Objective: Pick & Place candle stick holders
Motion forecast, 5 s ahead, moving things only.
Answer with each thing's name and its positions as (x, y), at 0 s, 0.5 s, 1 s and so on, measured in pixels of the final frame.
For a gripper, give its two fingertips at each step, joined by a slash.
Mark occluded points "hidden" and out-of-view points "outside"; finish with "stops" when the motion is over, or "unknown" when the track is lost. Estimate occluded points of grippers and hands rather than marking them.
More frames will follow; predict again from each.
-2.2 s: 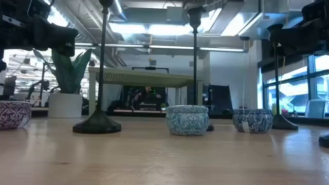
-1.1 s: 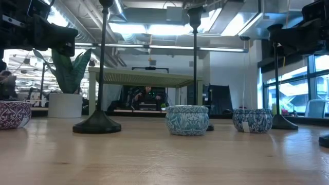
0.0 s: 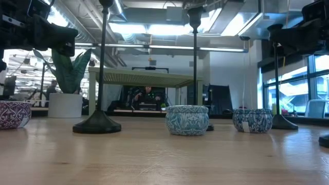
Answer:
robot's left gripper: (75, 33)/(75, 33) (75, 33)/(75, 33) (75, 33)/(75, 33) (76, 33)/(76, 33) (81, 26)/(81, 26) (77, 7)/(74, 5) outside outside (85, 9)/(80, 3) (90, 3)/outside (103, 8)/outside
robot's right gripper: (273, 33)/(273, 33) (273, 33)/(273, 33) (273, 33)/(273, 33) (274, 27)/(274, 27) (276, 10)/(276, 10) outside outside outside outside outside/(264, 1) outside/(264, 1)

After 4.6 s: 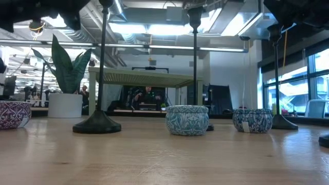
black candlestick holder: (101, 67) (101, 67) (101, 67) (101, 67) (102, 62) (103, 55) (122, 34) (133, 22) (124, 25) (115, 32) (113, 42)
robot's left gripper: outside (104, 11)/(94, 1) (101, 6)/outside (111, 10)/outside (117, 7)/outside outside outside outside outside (115, 8)/(118, 6) (120, 20)/(123, 18)

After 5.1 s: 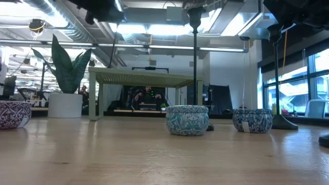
robot's left gripper: (121, 20)/(124, 18) (122, 24)/(125, 22) (123, 25)/(127, 23) (123, 23)/(127, 21) (123, 23)/(127, 21) (120, 15)/(125, 12) outside outside outside outside (173, 5)/outside

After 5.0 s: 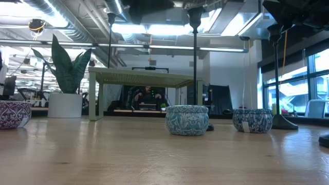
black candlestick holder: (195, 70) (195, 70) (195, 70) (195, 70) (196, 67) (201, 51) (189, 34) (164, 22) (145, 14) (138, 14) (130, 14)
robot's left gripper: (173, 5)/outside (183, 34)/(188, 24) (193, 30)/(199, 19) (195, 29)/(201, 17) (197, 24)/(200, 15) (198, 7)/(200, 0) outside outside outside outside outside

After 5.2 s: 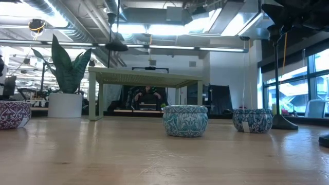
black candlestick holder: (118, 18) (133, 32) (134, 44) (133, 44) (132, 43) (130, 43) (130, 43) (130, 42) (133, 45) stops
robot's left gripper: outside outside (135, 17)/(138, 15) (134, 14)/(137, 12) (133, 16)/(137, 15) (132, 17)/(137, 16) (133, 18)/(137, 16) (133, 16)/(138, 14) (136, 17)/(141, 16) (136, 19)/(141, 18) (136, 19)/(141, 18)

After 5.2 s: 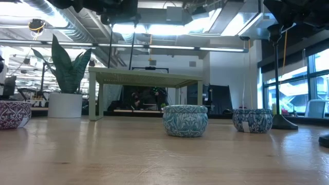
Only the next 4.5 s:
robot's left gripper: (136, 20)/(141, 18) (136, 20)/(140, 18) (136, 21)/(141, 19) (135, 22)/(141, 19) (135, 15)/(142, 12) (136, 9)/(143, 4) outside outside (116, 7)/(121, 5) (112, 19)/(117, 15)
robot's right gripper: outside/(264, 1) outside/(264, 1) outside/(264, 1) outside/(264, 1) outside/(264, 1) outside/(264, 1) outside/(264, 1) outside/(263, 2) outside/(263, 4) outside/(258, 9)

